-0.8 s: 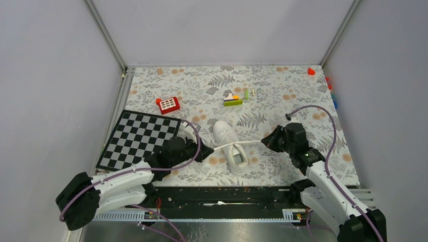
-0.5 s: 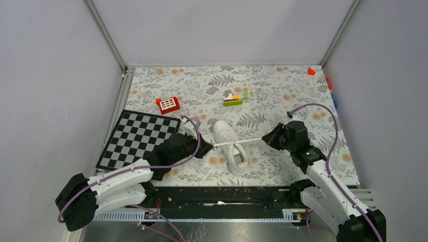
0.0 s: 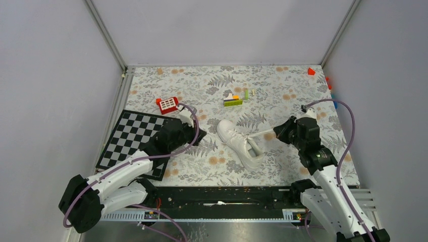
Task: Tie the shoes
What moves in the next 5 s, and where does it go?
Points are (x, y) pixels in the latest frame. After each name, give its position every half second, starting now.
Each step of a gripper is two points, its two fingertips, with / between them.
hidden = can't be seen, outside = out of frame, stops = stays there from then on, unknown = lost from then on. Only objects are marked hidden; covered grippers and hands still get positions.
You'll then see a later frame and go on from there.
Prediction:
robot's left gripper: (206, 132)/(206, 132) (208, 137)/(209, 137) (234, 113)/(245, 114) (240, 131)/(248, 132) (240, 133)/(242, 133) (236, 130)/(236, 130) (226, 134)/(226, 134) (218, 134)/(219, 134) (214, 145)/(214, 145) (214, 143)/(215, 143) (204, 140)/(218, 138)
robot's right gripper: (275, 128)/(275, 128) (275, 134)/(275, 134) (273, 133)/(273, 133) (272, 134)/(272, 134) (272, 134)/(272, 134) (271, 134)/(271, 134) (273, 131)/(273, 131) (272, 130)/(272, 130) (271, 130)/(271, 130) (272, 129)/(272, 129) (267, 123)/(281, 127)

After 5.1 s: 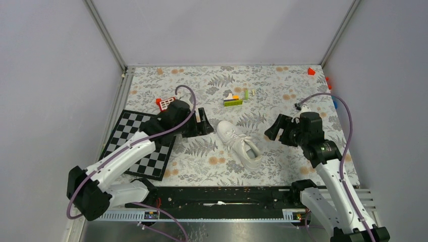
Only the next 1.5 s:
robot's left gripper: (199, 132)/(213, 130) (194, 130)/(209, 128) (192, 131)/(206, 129) (177, 114)/(195, 111)
robot's right gripper: (266, 132)/(279, 136) (251, 158)/(256, 160) (238, 142)/(250, 145) (284, 119)/(306, 122)

